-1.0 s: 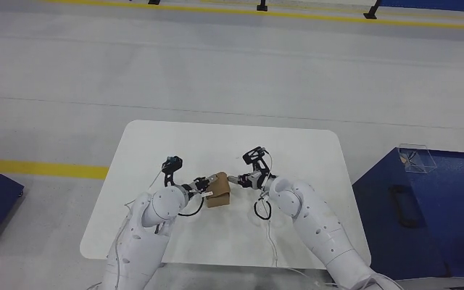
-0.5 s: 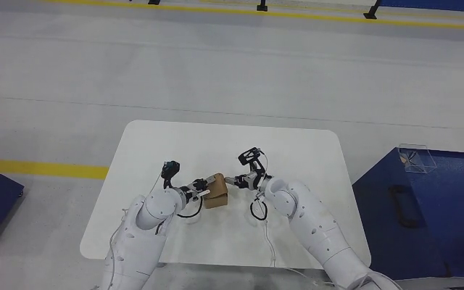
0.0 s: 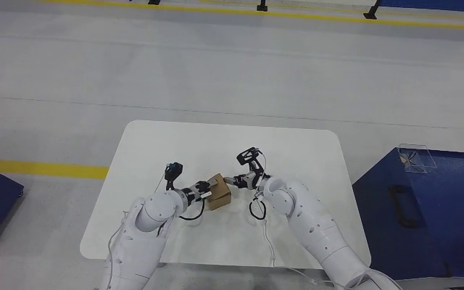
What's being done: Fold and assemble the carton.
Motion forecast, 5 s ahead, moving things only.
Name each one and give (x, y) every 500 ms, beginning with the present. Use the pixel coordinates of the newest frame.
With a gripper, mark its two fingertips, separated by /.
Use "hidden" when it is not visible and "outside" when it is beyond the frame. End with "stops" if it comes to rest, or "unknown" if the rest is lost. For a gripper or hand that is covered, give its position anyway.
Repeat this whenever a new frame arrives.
robot's left gripper: (202, 192)/(217, 179) (204, 194)/(219, 182) (205, 194)/(220, 182) (205, 196)/(220, 185) (189, 190)/(213, 169) (188, 182)/(212, 164) (191, 174)/(218, 164) (190, 158)/(224, 177) (202, 172)/(223, 206) (209, 179)/(222, 199) (206, 165)/(219, 178)
robot's right gripper: (223, 180)/(250, 165) (225, 180)/(252, 165) (224, 181)/(251, 166) (225, 179)/(252, 165) (225, 182)/(251, 168) (222, 185)/(249, 169) (225, 177)/(251, 163) (248, 165)/(276, 157) stops

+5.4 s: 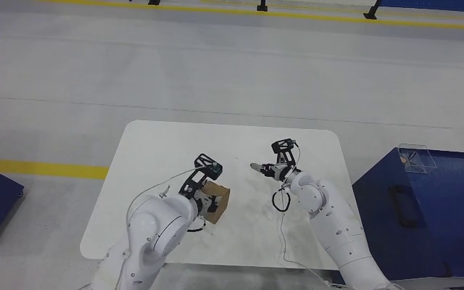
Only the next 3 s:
small brown cardboard carton: (212, 202) (203, 213) hidden hidden (207, 198) stops
robot's left gripper: (205, 186)/(221, 197) (202, 197)/(216, 209) (206, 169)/(238, 190) (194, 168)/(221, 180) (207, 182)/(207, 182) (210, 184)/(211, 185) (211, 188)/(211, 188)

